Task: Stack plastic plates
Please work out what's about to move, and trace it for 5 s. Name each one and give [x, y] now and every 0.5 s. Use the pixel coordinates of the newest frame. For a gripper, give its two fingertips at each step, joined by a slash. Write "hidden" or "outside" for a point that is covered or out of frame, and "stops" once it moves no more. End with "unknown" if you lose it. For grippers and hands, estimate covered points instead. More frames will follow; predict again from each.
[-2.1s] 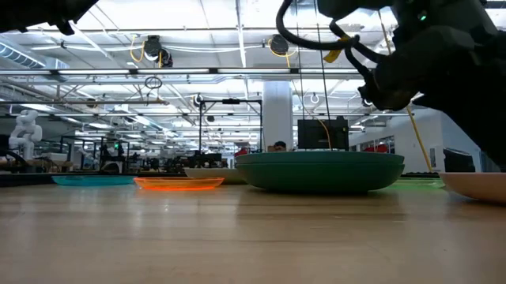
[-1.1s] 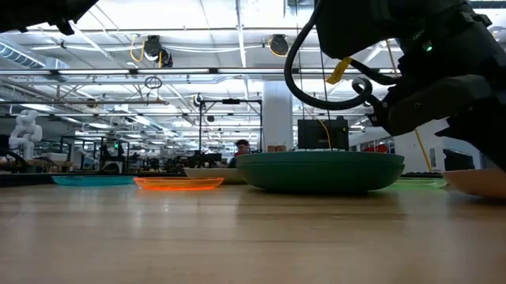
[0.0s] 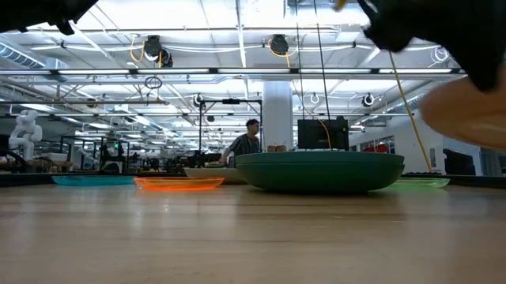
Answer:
peach plastic plate: [485, 110] [379, 83] [321, 103] [334, 131] [334, 159] stops
robot's left gripper: outside outside outside outside outside outside [111, 3]/outside [122, 27]/[120, 19] [143, 42]/[143, 35] [158, 54]/[159, 47] [188, 57]/[191, 52]
robot's right gripper: [465, 87]/[466, 87] [337, 50]/[338, 51] [311, 80]/[311, 80] [330, 117]/[330, 117] [322, 116]/[324, 116] [293, 37]/[294, 37] [319, 57]/[319, 58] [336, 97]/[337, 96] [335, 116]/[335, 116] [351, 140]/[351, 140] [347, 143]/[347, 143]

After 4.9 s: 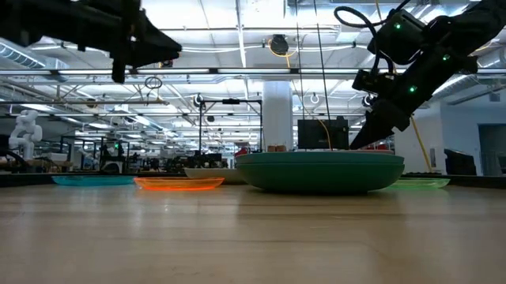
pale gray-green plate: [223, 176] [223, 176] [223, 176] [223, 176] [223, 176] [223, 176] [222, 170] [245, 141] [273, 106] [289, 100] [306, 144]
robot's left gripper: [182, 54]/[184, 48] [202, 72]/[206, 69] [211, 107]/[215, 106] [227, 146]/[228, 147] [226, 161]/[228, 163] [226, 177]/[228, 180] [230, 173]/[230, 173] [249, 123]/[249, 124] [284, 79]/[285, 79] [294, 62]/[295, 60] [293, 63]/[296, 60]
robot's right gripper: [347, 142]/[347, 142] [347, 154]/[347, 154] [343, 149]/[343, 149] [343, 148]/[343, 148] [342, 147]/[342, 147] [342, 147]/[342, 147] [342, 147]/[342, 147] [339, 127]/[339, 127] [342, 105]/[342, 105] stops

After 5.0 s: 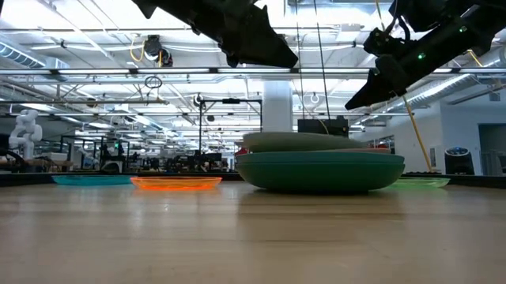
pale gray-green plate: [306, 144] [326, 150] stops
robot's left gripper: [293, 63]/[296, 60] [287, 74]/[289, 72] [295, 102]/[297, 101] [293, 101]/[294, 101] [244, 61]/[243, 61] [208, 69]/[207, 70] [174, 15]/[173, 14] [156, 23]/[154, 21] stops
robot's right gripper: [343, 102]/[343, 102] [345, 105]/[345, 105] [358, 122]/[358, 122] [357, 116]/[357, 117] [384, 129]/[384, 129] [342, 92]/[342, 92] [355, 116]/[355, 116] [355, 147]/[358, 147] [359, 166]/[368, 166] [354, 169]/[363, 169] [359, 176]/[368, 176]

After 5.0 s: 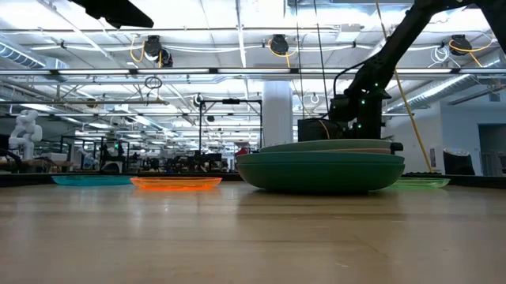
translucent blue plate: hidden hidden hidden [304, 99] [311, 111] [317, 130] hidden hidden hidden hidden hidden
robot's left gripper: [154, 26]/[153, 24] [154, 26]/[153, 24] [154, 25]/[153, 23] [155, 25]/[153, 23] [155, 25]/[153, 23] [158, 27]/[157, 25] [160, 48]/[159, 46] [167, 103]/[167, 101] [170, 145]/[173, 144] [175, 154]/[178, 154] [165, 166]/[173, 166]
robot's right gripper: [359, 176]/[368, 176] [354, 176]/[356, 177] [343, 149]/[343, 149] [323, 96]/[324, 96] [328, 101]/[328, 101] [334, 111]/[335, 111] [330, 110]/[335, 111] [321, 84]/[324, 84] [342, 65]/[342, 65] [344, 60]/[344, 60] [346, 62]/[345, 61]

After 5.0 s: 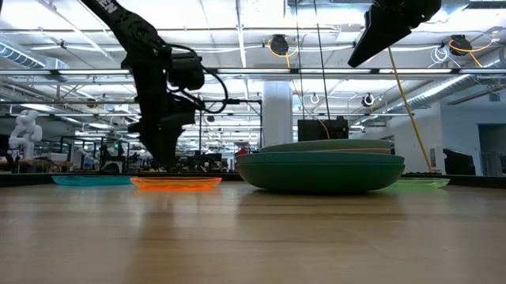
translucent orange plate: [176, 183] [176, 183] [176, 183] [176, 183] [176, 183] [176, 183] [177, 176] [178, 170] [181, 173] [186, 182] [187, 184]
robot's left gripper: [165, 166]/[173, 166] [166, 175]/[174, 176] [166, 177]/[174, 177] [166, 177]/[174, 177] [167, 176]/[175, 177] [166, 176]/[174, 177] [165, 180]/[173, 181] [169, 184]/[176, 186] [171, 174]/[173, 174] [174, 165]/[175, 165] [180, 152]/[180, 152]
robot's right gripper: [346, 62]/[345, 61] [348, 63]/[348, 63] [349, 64]/[349, 63] [349, 64]/[349, 63] [349, 64]/[349, 63] [349, 64]/[349, 63] [349, 64]/[349, 63] [349, 64]/[349, 64] [349, 64]/[349, 64] [349, 66]/[349, 65] [355, 76]/[355, 75]

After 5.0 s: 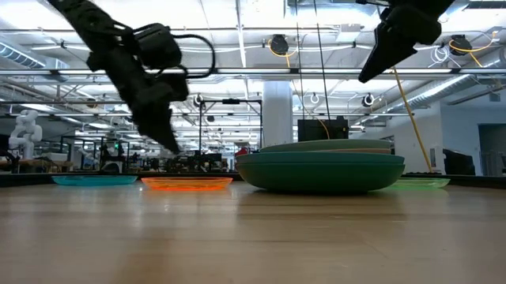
translucent orange plate: [187, 184] [187, 184] [187, 184] [187, 184] [186, 182] [185, 180] [173, 178] [178, 181] stops
robot's left gripper: [180, 152]/[180, 152] [172, 160]/[174, 160] [174, 169]/[177, 170] [172, 181]/[175, 183] [172, 184]/[174, 185] [169, 185]/[170, 185] [164, 173]/[165, 173] [179, 129]/[180, 129] [193, 82]/[193, 81] [172, 81]/[171, 81] [160, 35]/[159, 34]
robot's right gripper: [355, 76]/[355, 75] [354, 74]/[354, 72] [354, 74]/[354, 72] [354, 73]/[354, 72] [354, 73]/[354, 72] [354, 73]/[354, 72] [354, 73]/[354, 72] [354, 73]/[354, 72] [353, 73]/[353, 72] [297, 37]/[298, 38] [242, 32]/[242, 32]

